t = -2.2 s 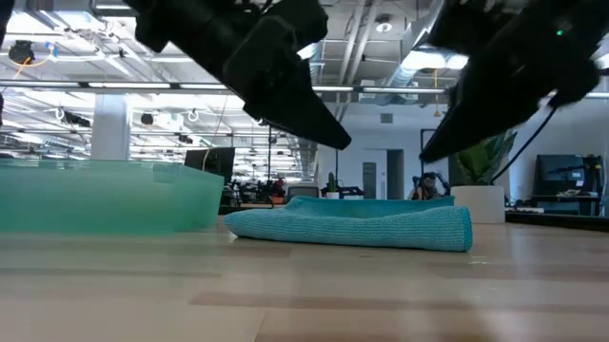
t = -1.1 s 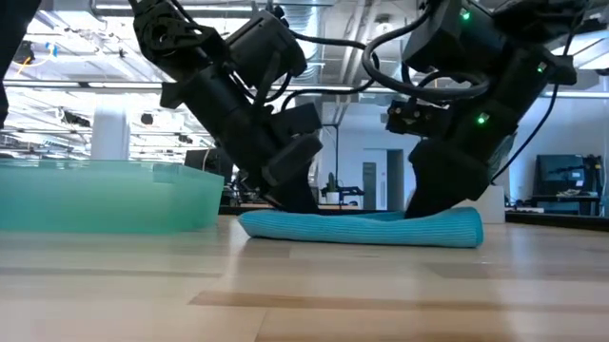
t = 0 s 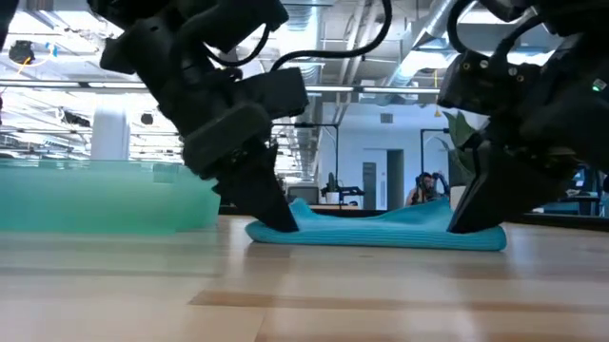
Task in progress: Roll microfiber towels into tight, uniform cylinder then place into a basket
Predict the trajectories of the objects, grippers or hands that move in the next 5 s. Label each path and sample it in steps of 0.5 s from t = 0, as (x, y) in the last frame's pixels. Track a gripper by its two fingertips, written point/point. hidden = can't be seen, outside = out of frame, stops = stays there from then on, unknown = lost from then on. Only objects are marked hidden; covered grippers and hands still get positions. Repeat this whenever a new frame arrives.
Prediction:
teal microfiber towel: (377, 228) (376, 229) (376, 228) (376, 228) (376, 228) (376, 228) (376, 228) (376, 228) (375, 230) (387, 225) (401, 221)
robot's left gripper: (295, 231)/(298, 234) (280, 240)/(281, 243) (268, 143)/(267, 140) (260, 39)/(257, 40) (261, 48)/(256, 46) (269, 136)/(263, 142) (280, 202)/(272, 223) (281, 233)/(275, 257) (272, 264)/(268, 281) (268, 269)/(268, 271) (245, 216)/(245, 215)
robot's right gripper: (454, 238)/(453, 237) (465, 241)/(463, 240) (491, 130)/(488, 131) (524, 33)/(520, 34) (554, 19)/(546, 22) (545, 117)/(516, 117) (491, 240)/(461, 215) (484, 252)/(461, 229) (471, 254)/(466, 249) (490, 261)/(489, 260) outside/(606, 220)

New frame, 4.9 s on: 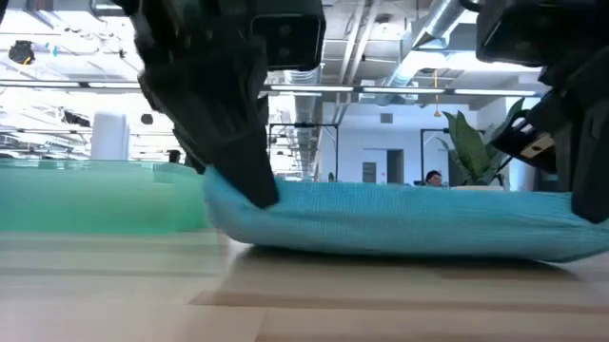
teal microfiber towel: (409, 220) (369, 225) (331, 227) (312, 224) (295, 223) (297, 218) (300, 218) (302, 219) (310, 221) (324, 224) (331, 224)
robot's left gripper: (248, 222)/(248, 221) (214, 237)/(214, 236) (206, 240)/(206, 240) (209, 239)/(209, 239) (224, 236)/(224, 235) (207, 243)/(205, 239) (213, 191)/(206, 185) (325, 211)/(323, 213) (290, 223)/(291, 227) (255, 243)/(256, 248) (251, 249)/(253, 254)
robot's right gripper: outside (525, 219)/(524, 219) (459, 216)/(459, 217) (419, 202)/(420, 203) (387, 201)/(387, 202) (384, 212)/(384, 212) (384, 213)/(385, 214) (387, 215)/(388, 216) (389, 216)/(390, 216) (403, 219)/(404, 220) (412, 222)/(413, 223)

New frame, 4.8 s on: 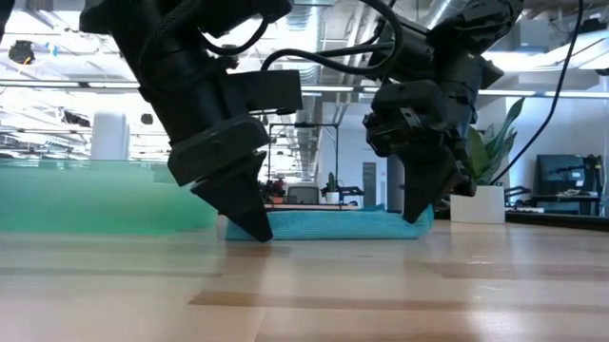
robot's left gripper: (254, 245)/(256, 250) (245, 255)/(247, 260) (244, 256)/(246, 261) (244, 256)/(246, 261) (245, 257)/(246, 262) (245, 257)/(247, 262) (245, 257)/(247, 262) (245, 257)/(247, 262) (244, 258)/(246, 263) (247, 253)/(247, 258) (252, 192)/(251, 196)
robot's right gripper: (409, 222)/(409, 223) (415, 222)/(420, 228) (428, 217)/(436, 228) (427, 137)/(427, 151) (424, 181)/(415, 192) (387, 197)/(385, 206) (385, 193)/(384, 202) (411, 193)/(405, 204) (381, 213)/(381, 220) (381, 236)/(386, 242) (407, 245)/(413, 253)

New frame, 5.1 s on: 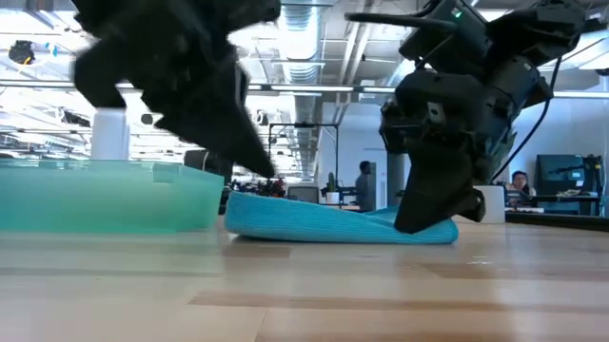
teal microfiber towel: (340, 222) (341, 224) (357, 231) (394, 236) (402, 234) (402, 234) (404, 237) (399, 237) (393, 235) stops
robot's left gripper: (273, 175)/(272, 179) (294, 213)/(292, 217) (261, 247)/(261, 247) (236, 253)/(235, 252) (260, 145)/(259, 143) (320, 203)/(319, 202) (299, 242)/(300, 242) (287, 252)/(288, 251) stops
robot's right gripper: (412, 246)/(417, 254) (415, 247)/(419, 255) (446, 252)/(449, 262) (497, 242)/(497, 259) (493, 240)/(493, 257) (493, 241)/(494, 257) (497, 242)/(496, 258) (485, 238)/(485, 258) (479, 189)/(473, 212) (510, 65)/(490, 82) (543, 36)/(513, 45)

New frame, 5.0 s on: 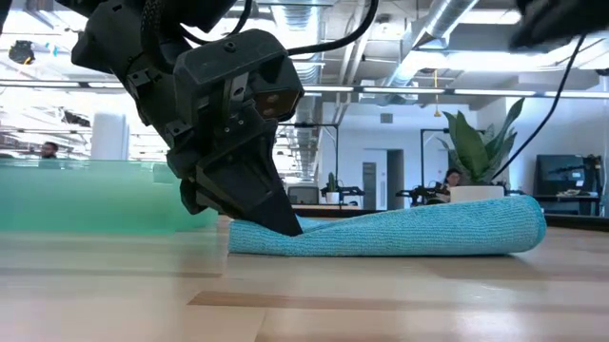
teal microfiber towel: (390, 231) (390, 231) (389, 232) (383, 235) (380, 234) (377, 232) (377, 232) (377, 233) (380, 231) (383, 229) (376, 223)
robot's left gripper: (287, 253)/(289, 252) (288, 252)/(289, 252) (288, 252)/(289, 252) (287, 253)/(288, 252) (288, 250)/(288, 251) (288, 167)/(286, 168) (297, 150)/(290, 159) (279, 226)/(263, 252) (262, 245)/(252, 265) (247, 268)/(247, 269) (151, 238)/(151, 235)
robot's right gripper: (543, 36)/(513, 45) outside/(535, 135) (561, 260)/(490, 224) (525, 274)/(479, 249) (505, 272)/(500, 269) (511, 274)/(508, 273) (511, 274)/(508, 273) (506, 275)/(501, 273) (513, 278)/(508, 276) (519, 278)/(515, 277) outside

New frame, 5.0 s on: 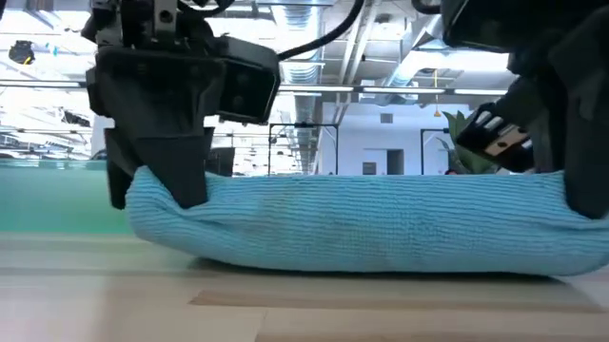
teal microfiber towel: (376, 223) (336, 229) (304, 234) (301, 233) (301, 232) (301, 229) (303, 224) (303, 224) (304, 230) stops
robot's left gripper: (151, 238)/(151, 235) (151, 246)/(152, 243) (147, 249)/(148, 245) (149, 263)/(151, 244) (140, 269)/(139, 257) (124, 261)/(121, 257) (138, 231)/(134, 231) (161, 138)/(153, 133) (239, 209)/(235, 211) (188, 257)/(184, 263) (173, 267)/(169, 273)
robot's right gripper: outside (495, 240)/(493, 242) (453, 275)/(453, 276) (453, 275)/(453, 276) (453, 275)/(454, 276) (451, 275)/(452, 276) (452, 275)/(453, 276) (456, 276)/(457, 277) (456, 276)/(457, 278) (462, 278)/(463, 280) (462, 276)/(464, 283)

